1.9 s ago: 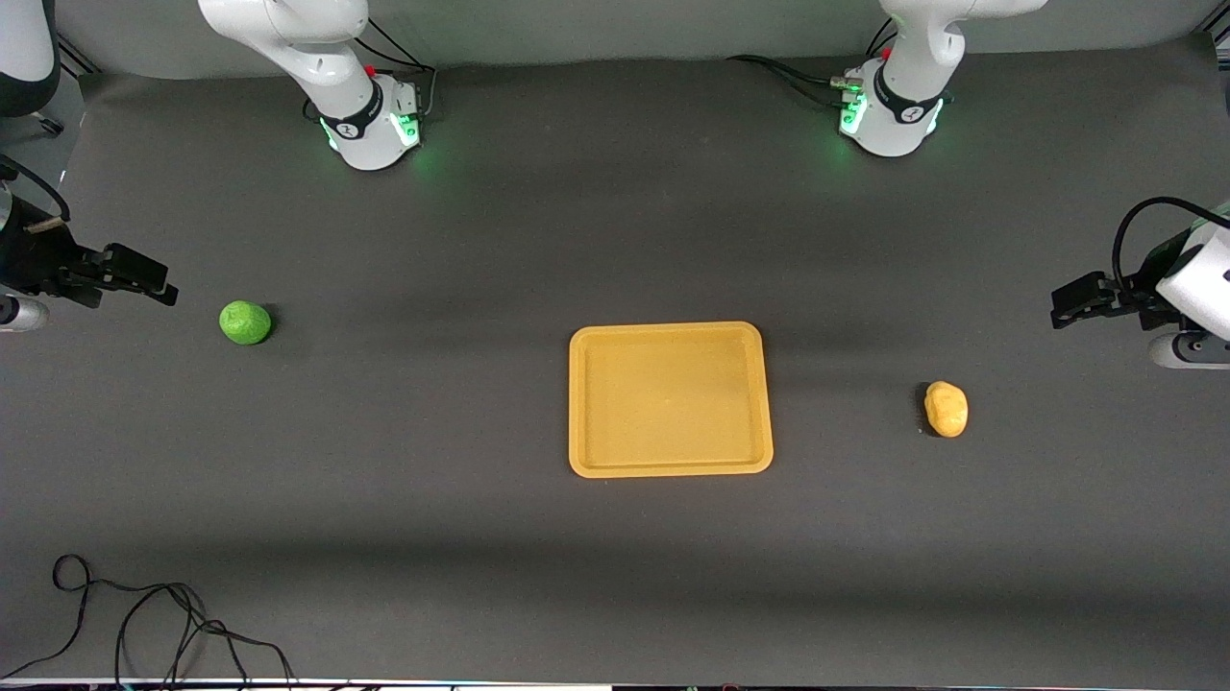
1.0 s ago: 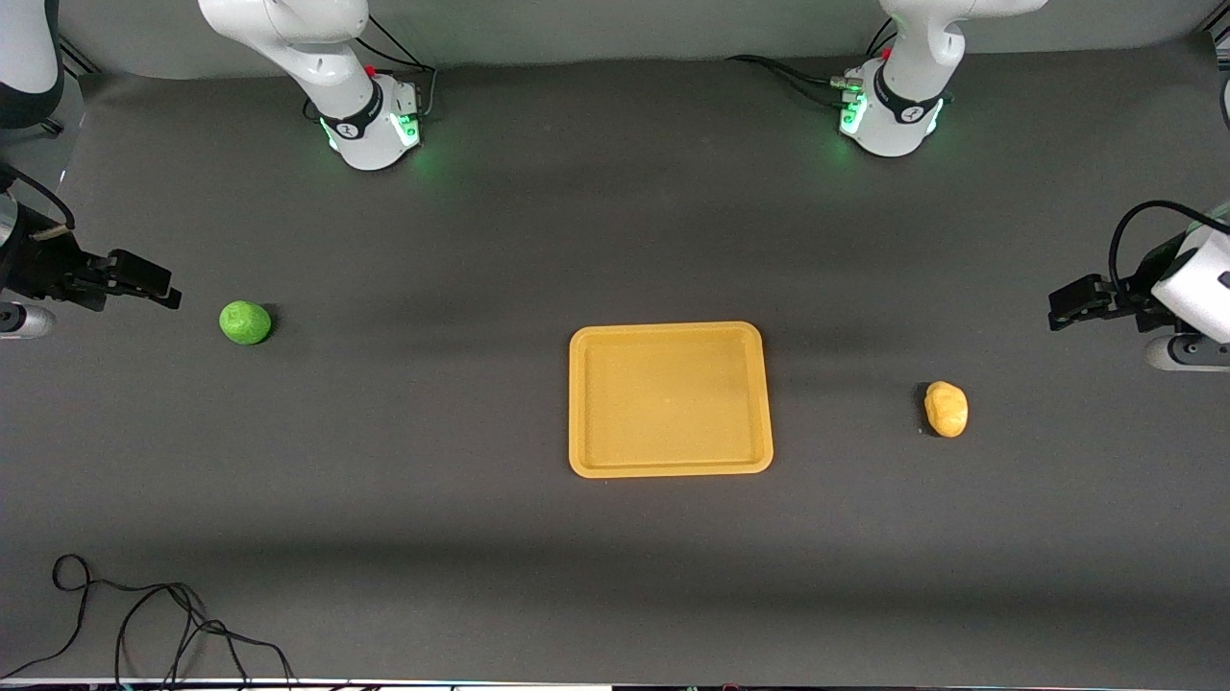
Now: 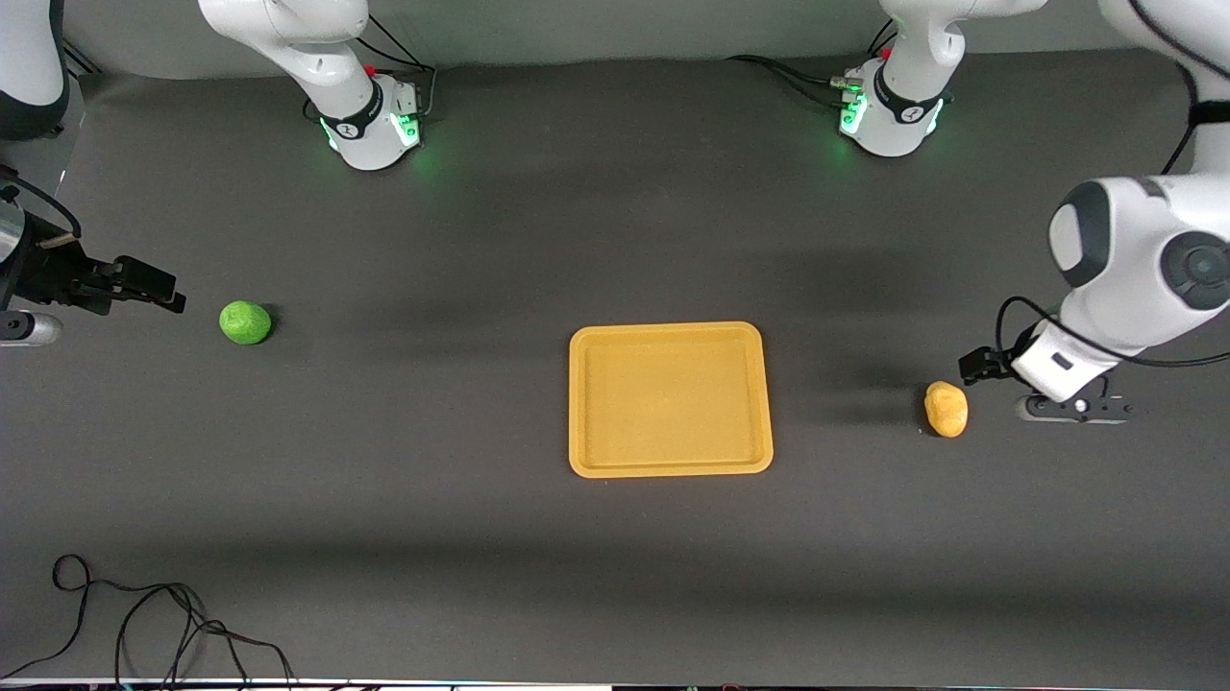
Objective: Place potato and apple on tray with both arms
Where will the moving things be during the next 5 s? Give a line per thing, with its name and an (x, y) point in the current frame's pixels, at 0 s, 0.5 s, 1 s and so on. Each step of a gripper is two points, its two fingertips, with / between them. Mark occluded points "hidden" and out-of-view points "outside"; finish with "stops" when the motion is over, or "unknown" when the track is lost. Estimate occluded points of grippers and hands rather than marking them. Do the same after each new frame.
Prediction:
yellow potato: (946, 409) (946, 411) (946, 413) (956, 408) (850, 392) (760, 384) (735, 385) stops
robot's left gripper: (968, 380)/(1029, 382) (925, 394)/(977, 396) (927, 404)/(963, 405) (941, 404)/(976, 405) (833, 381)/(868, 378) (725, 376)/(757, 371) (718, 380)/(749, 375) (715, 393)/(766, 386) (826, 380)/(887, 370) (936, 342)/(1006, 334) (1049, 271)/(1130, 262)
robot's right gripper: (112, 308)/(180, 306) (110, 308)/(179, 307) (110, 308)/(179, 307) (109, 310)/(178, 308) (90, 310)/(160, 309) (54, 259)/(116, 255) (63, 221)/(124, 217) (111, 249)/(167, 244) (164, 289)/(216, 284) (188, 309)/(238, 304) (208, 314)/(255, 309)

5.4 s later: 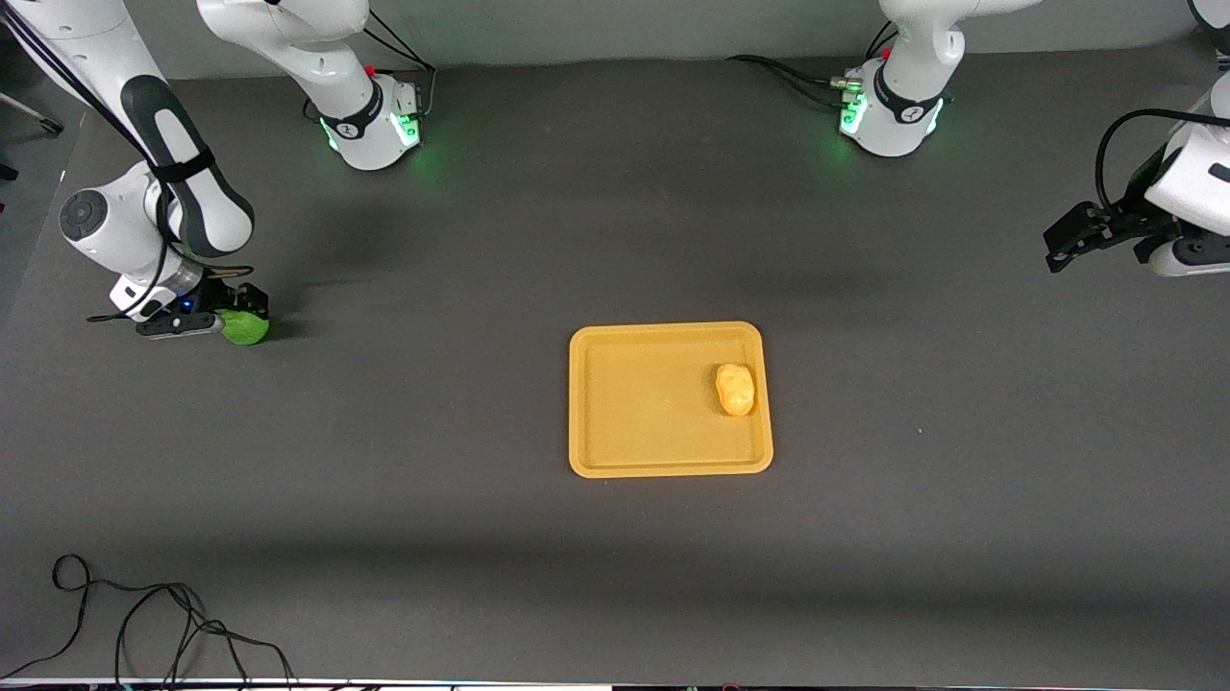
green apple: (244, 322) (211, 352) (140, 379) (330, 411) (545, 384) (648, 386) (659, 398) stops
robot's left gripper: (1054, 266)/(1136, 257) (1073, 267)/(1154, 261) (1070, 263)/(1152, 258) (1038, 271)/(1118, 270) (1048, 263)/(1128, 261) (1048, 261)/(1127, 258) (1039, 271)/(1117, 270) (1044, 284)/(1121, 283) (1054, 287)/(1132, 285) stops
robot's right gripper: (217, 320)/(261, 314) (197, 351)/(234, 344) (107, 379)/(153, 365) (308, 409)/(359, 402) (541, 387)/(587, 391) (636, 373)/(677, 377) (636, 392)/(674, 395) (632, 391)/(683, 395) (594, 356)/(656, 364) (421, 342)/(493, 349) (249, 307)/(323, 306)

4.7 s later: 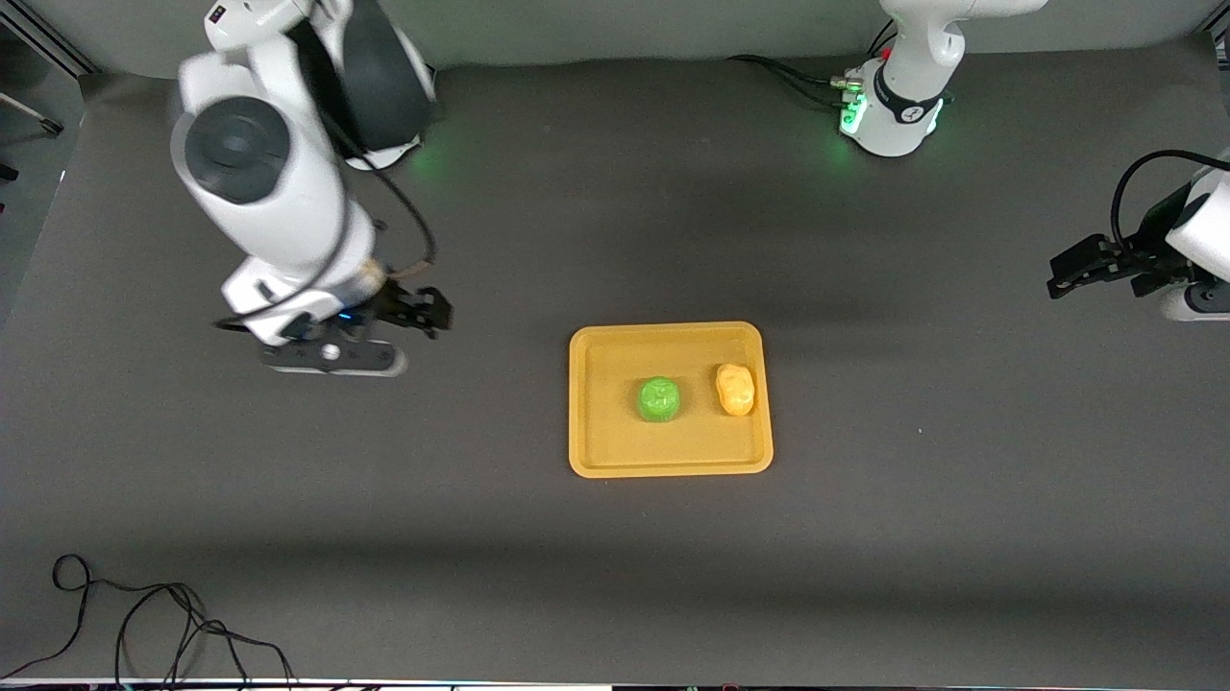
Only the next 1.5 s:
robot's left gripper: (1055, 291)/(1132, 289) (1054, 294)/(1132, 292) (1041, 312)/(1118, 311) (1019, 324)/(1095, 325)
robot's right gripper: (350, 326)/(424, 330) (185, 307)/(259, 302) (84, 303)/(157, 301) (84, 303)/(157, 300)

